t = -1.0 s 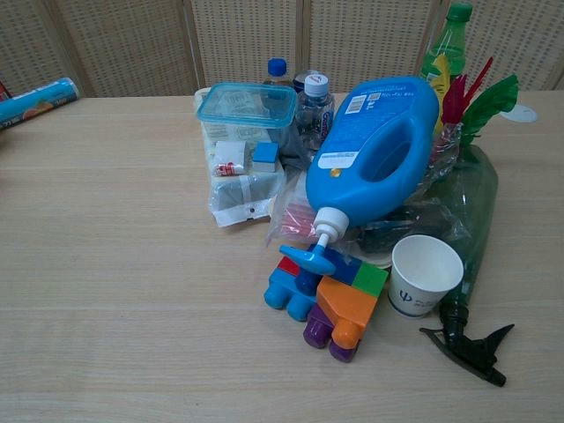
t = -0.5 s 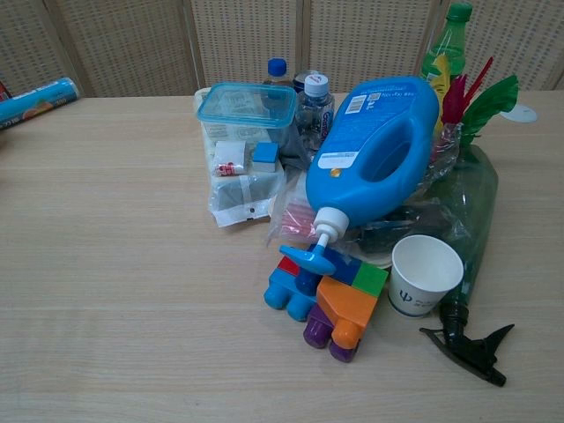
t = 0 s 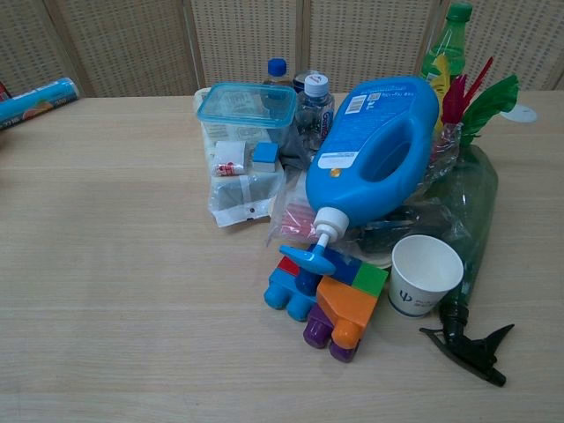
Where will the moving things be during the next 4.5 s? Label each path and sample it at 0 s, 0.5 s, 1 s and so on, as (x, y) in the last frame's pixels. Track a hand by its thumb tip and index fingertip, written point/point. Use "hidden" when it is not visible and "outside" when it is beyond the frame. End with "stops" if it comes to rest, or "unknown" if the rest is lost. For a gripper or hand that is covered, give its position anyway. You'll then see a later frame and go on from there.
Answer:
clear plastic container with blue lid: (248, 111) (248, 111) (247, 111) (241, 118) (227, 132) (225, 136) (225, 136) (225, 137) (222, 134) (229, 99)
small white packet with red print: (230, 158) (230, 158) (230, 158) (225, 179) (214, 236) (211, 257) stops
blue and white mahjong tile: (265, 157) (265, 157) (265, 157) (259, 178) (244, 233) (234, 318) (233, 330) stops
large white plastic-wrapped pack: (241, 160) (241, 160) (241, 159) (239, 159) (234, 162) (233, 163) stops
left robot hand: outside (148, 146)/(183, 72) (223, 135)/(245, 66) (221, 147)/(242, 91) (190, 140)/(217, 97) (137, 132)/(190, 69) (179, 156)/(231, 92) (210, 163)/(254, 100) (211, 175)/(248, 113) (217, 141)/(256, 71)

